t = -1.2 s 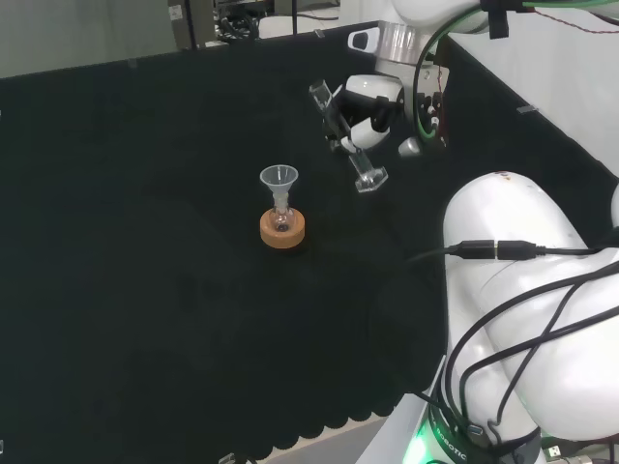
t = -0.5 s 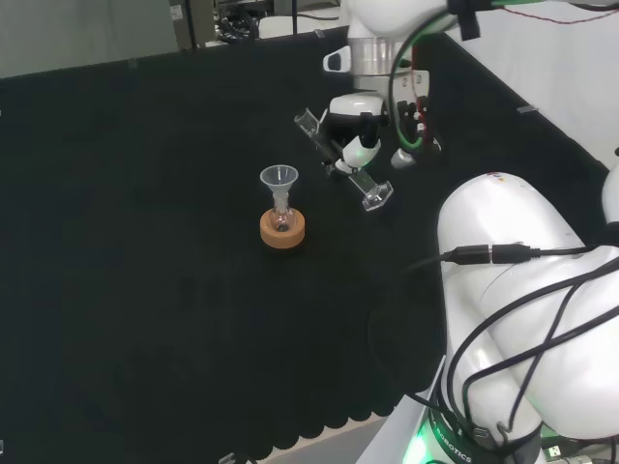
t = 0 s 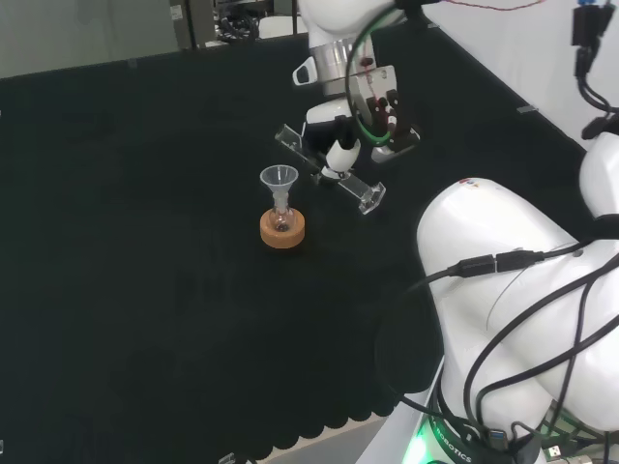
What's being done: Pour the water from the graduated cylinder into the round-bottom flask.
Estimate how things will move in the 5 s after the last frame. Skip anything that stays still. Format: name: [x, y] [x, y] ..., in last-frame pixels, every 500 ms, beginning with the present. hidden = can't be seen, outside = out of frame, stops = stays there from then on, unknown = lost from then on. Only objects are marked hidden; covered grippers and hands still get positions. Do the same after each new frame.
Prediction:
clear glass graduated cylinder: [330, 168] [339, 168] [349, 167] [349, 176] stops
robot's hand: [319, 181] [337, 178] [341, 182] [342, 190] [343, 198] [346, 196] stops

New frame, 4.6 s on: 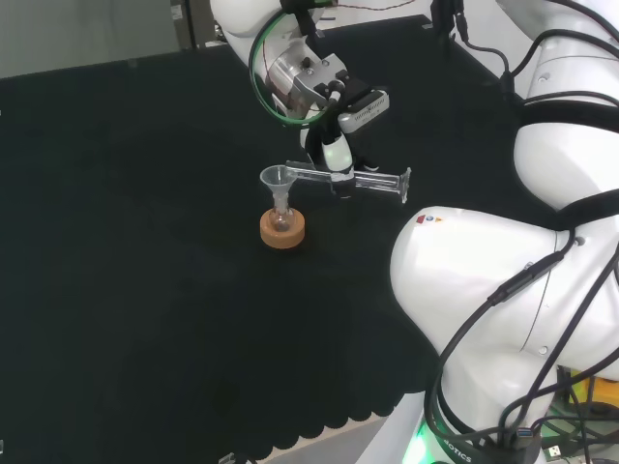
clear glass graduated cylinder: [348, 178] [347, 176] [348, 174] [348, 173] [347, 173] [346, 172] [345, 172] [345, 172] [346, 170] [349, 163] [352, 157]
robot's hand: [345, 193] [345, 191] [345, 190] [346, 188] [346, 188] [345, 187] [345, 188] [344, 188] [342, 187] [340, 183] [343, 173]

